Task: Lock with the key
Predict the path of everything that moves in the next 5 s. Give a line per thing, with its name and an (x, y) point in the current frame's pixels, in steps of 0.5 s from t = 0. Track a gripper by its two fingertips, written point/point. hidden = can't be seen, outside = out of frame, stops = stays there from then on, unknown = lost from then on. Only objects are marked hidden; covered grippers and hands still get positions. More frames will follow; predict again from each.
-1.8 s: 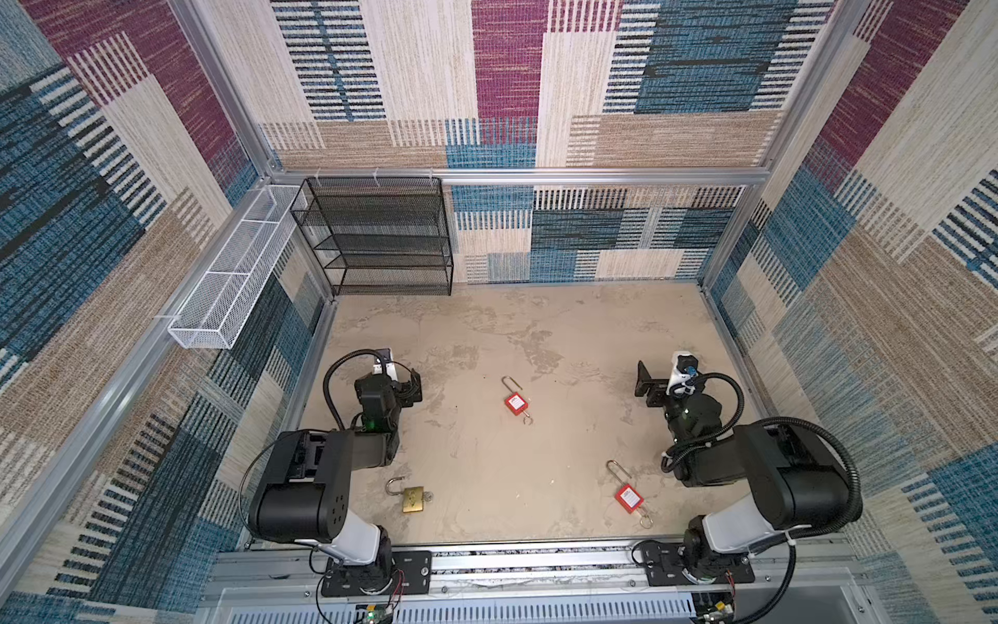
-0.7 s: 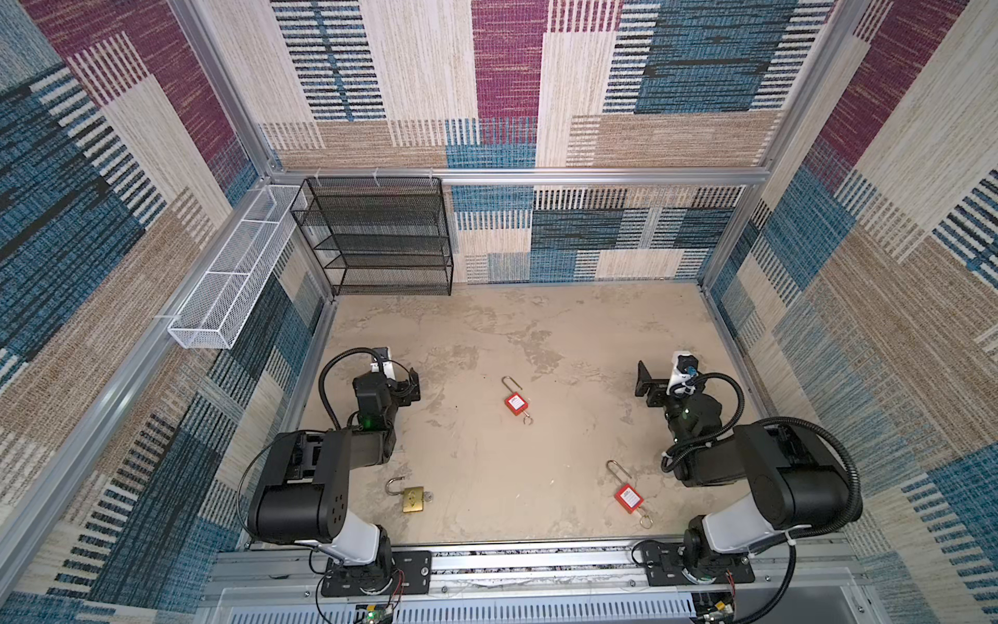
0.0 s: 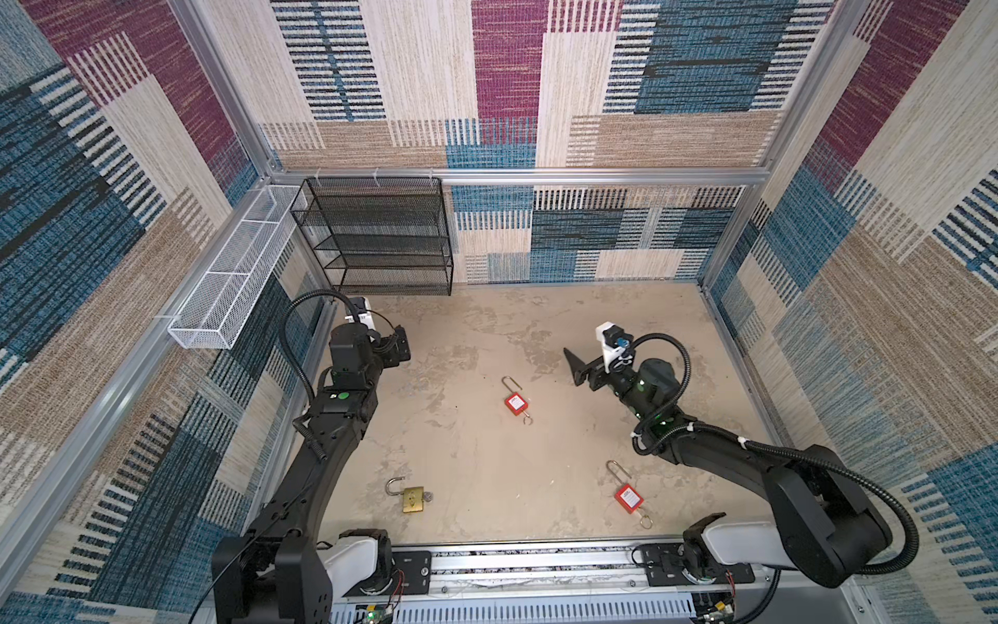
brass padlock: (409, 496) (409, 496) (409, 496) (409, 496) (410, 495) (431, 470) (464, 417) (482, 391) (485, 388) (485, 387) (487, 369)
small silver key: (426, 498) (426, 498) (426, 498) (426, 498) hidden hidden (493, 399) (498, 396) (501, 393) (501, 393) (502, 375)
robot's left gripper: (356, 335)/(400, 329) (370, 405)/(412, 392) (368, 432)/(406, 408) (367, 436)/(400, 406) (363, 433)/(394, 403) (371, 435)/(400, 408) (420, 436)/(440, 416) (462, 405)/(479, 392) (478, 391)/(486, 385) (482, 384)/(484, 382) (480, 367)/(482, 366)
robot's right gripper: (566, 349)/(601, 329) (482, 480)/(489, 434) (443, 511)/(440, 467) (424, 522)/(419, 482) (415, 511)/(414, 485) (432, 491)/(434, 469) (463, 432)/(469, 410) (483, 407)/(488, 384) (483, 402)/(487, 379) (478, 403)/(484, 373) (507, 386)/(523, 344)

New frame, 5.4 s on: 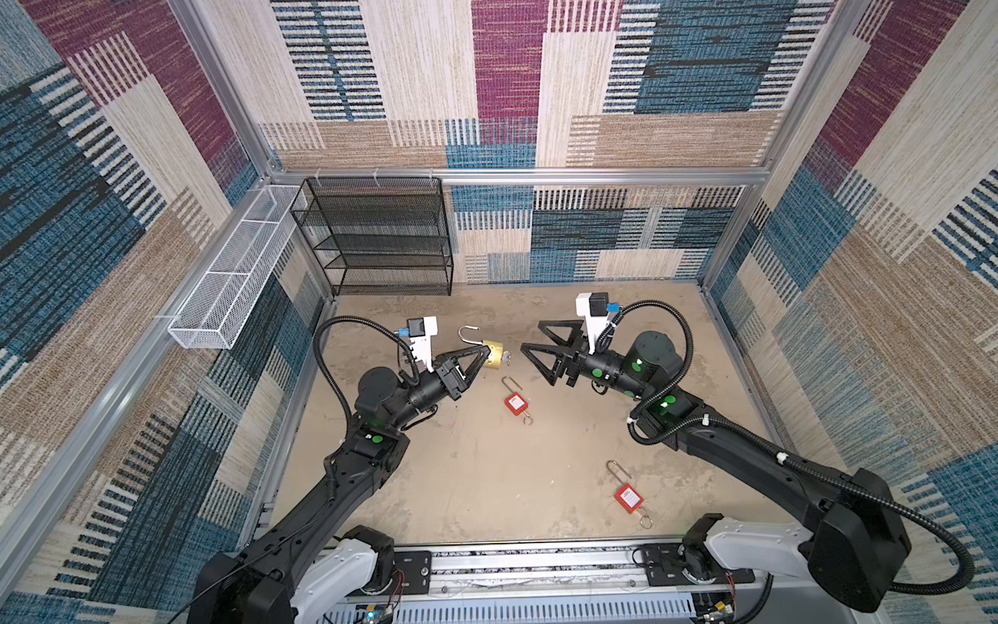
small silver key: (504, 357) (507, 338) (507, 337) (506, 336) (505, 338) stops
robot's left gripper: (486, 348)/(488, 349) (487, 331)/(488, 332) (488, 331)/(489, 333) (486, 331)/(488, 332) (475, 327)/(481, 333) (444, 321)/(453, 326) (460, 327)/(468, 328) (463, 331)/(471, 333) (463, 338)/(469, 339) (465, 342)/(466, 342) (461, 345)/(461, 346)
robot's right gripper: (523, 346)/(539, 325) (508, 345)/(512, 335) (502, 343)/(501, 337) (494, 342)/(493, 341) (494, 345)/(493, 343) (498, 344)/(498, 342) (497, 356)/(497, 352) stops

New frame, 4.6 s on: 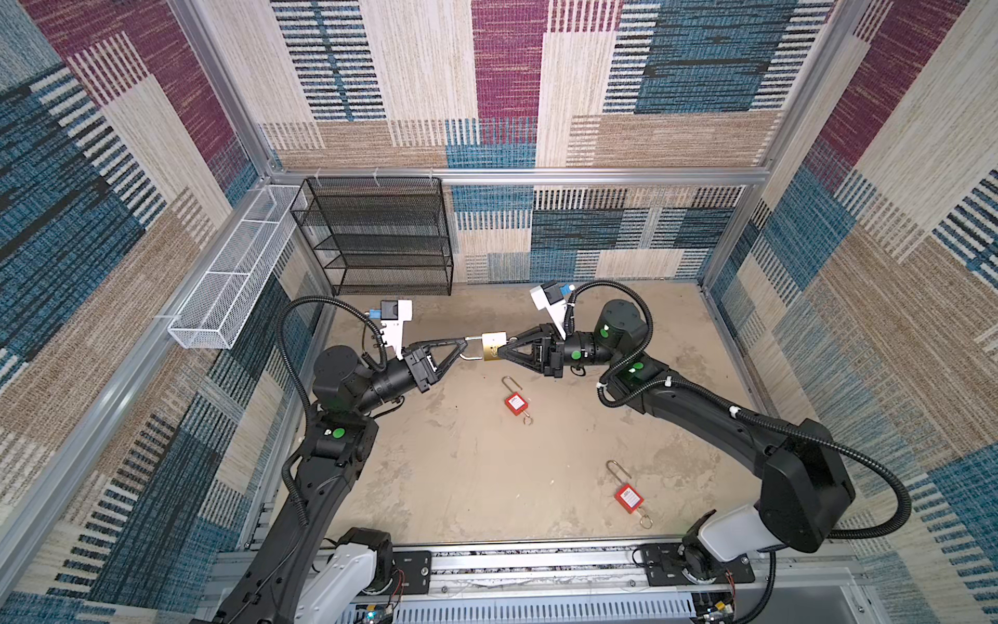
small silver key: (508, 343) (507, 344) (505, 340) (504, 334) (504, 327) stops
robot's right gripper: (498, 352)/(498, 349) (497, 354)/(496, 351) (496, 348)/(495, 345) (492, 345)/(490, 342) (490, 337)/(488, 334) (494, 341)/(491, 338) (490, 337)/(488, 335) (494, 343)/(492, 340) (499, 342)/(497, 340) (497, 330)/(496, 329) (494, 333)/(492, 331)

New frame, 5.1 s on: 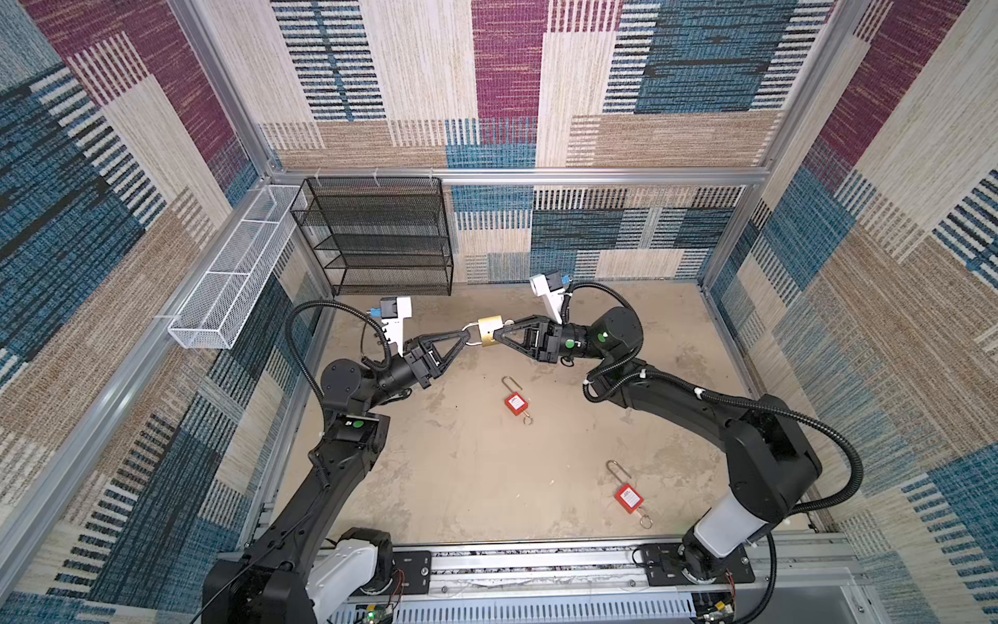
brass padlock: (487, 331) (488, 333) (487, 335) (487, 337) (483, 336) (475, 355) (471, 387) (476, 421) (482, 428) (485, 425) (489, 421)
small silver key: (505, 324) (507, 328) (504, 330) (505, 333) (515, 328) (536, 324) (553, 323) (562, 324) (569, 329) stops
robot's left gripper: (468, 334)/(468, 335) (467, 336)/(467, 336) (466, 336)/(467, 336) (464, 336)/(465, 336) (461, 336)/(461, 336) (458, 332)/(458, 332) (465, 385)/(467, 386) (477, 416)/(478, 418) (484, 418)/(485, 419) (488, 413)/(489, 414) (491, 408)/(491, 409)
robot's right gripper: (494, 334)/(493, 332) (510, 330)/(507, 324) (508, 330)/(507, 328) (510, 330)/(510, 330) (524, 328)/(524, 327) (553, 322)/(553, 322) (562, 320)/(563, 320) (572, 325)/(572, 324) (580, 331)/(580, 331) stops

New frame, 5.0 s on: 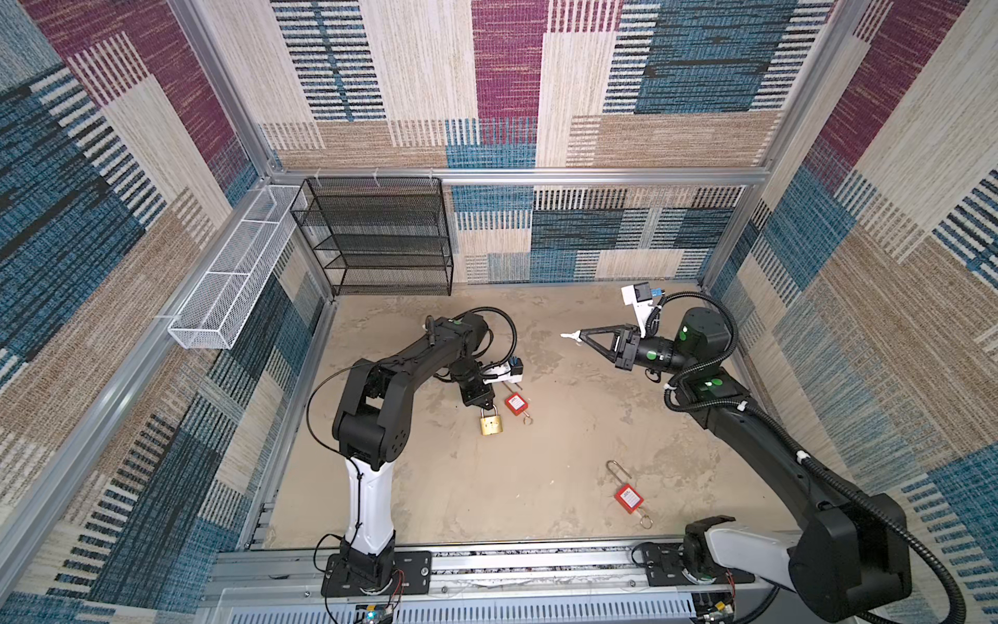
small silver key: (571, 335) (571, 336) (571, 338) (576, 338) (589, 337) (599, 337) (607, 339) (614, 339) stops
robot's left gripper: (490, 407)/(491, 409) (491, 409)/(491, 410) (498, 406)/(498, 407) (499, 402)/(499, 406) (508, 398)/(510, 406) (513, 404)/(516, 414) (515, 397)/(519, 408) (516, 381)/(520, 394) (517, 387)/(523, 402) (512, 400)/(517, 416) (511, 407)/(515, 424)
robot's right gripper: (581, 334)/(581, 334) (580, 335)/(580, 335) (581, 336)/(581, 336) (580, 337)/(581, 336) (590, 333)/(591, 333) (608, 337)/(608, 337) (612, 337)/(612, 337) (619, 336)/(619, 336) stops

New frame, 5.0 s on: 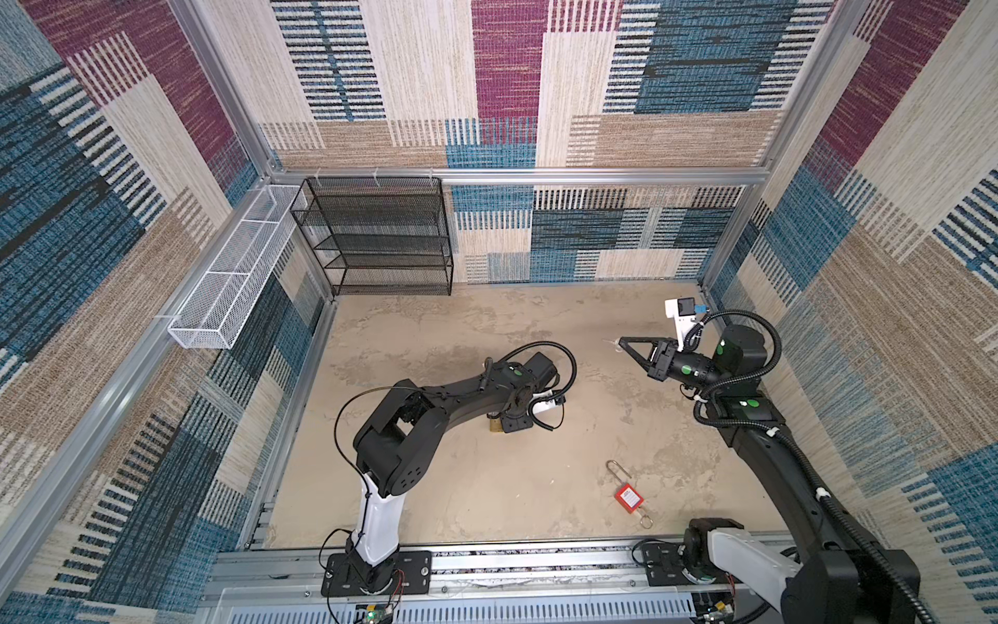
small silver key: (618, 342) (605, 342) (567, 379) hidden hidden hidden hidden hidden (521, 421) stops
robot's left gripper: (511, 407)/(515, 424) (516, 385)/(523, 401) (457, 356)/(477, 366) (436, 391)/(456, 395) (435, 408)/(455, 411) (436, 415)/(455, 417) (439, 413)/(458, 415) (440, 415)/(459, 417) (439, 415)/(458, 417) (439, 417)/(458, 418) (439, 423)/(457, 423)
robot's right gripper: (621, 341)/(621, 341) (620, 341)/(620, 341) (569, 377)/(570, 377) (534, 430)/(535, 429) (531, 426)/(531, 425) (523, 423)/(524, 423) (522, 421)/(523, 420) (512, 425)/(527, 409) (529, 392)/(544, 382) (537, 419)/(539, 417) (527, 423)/(528, 422)

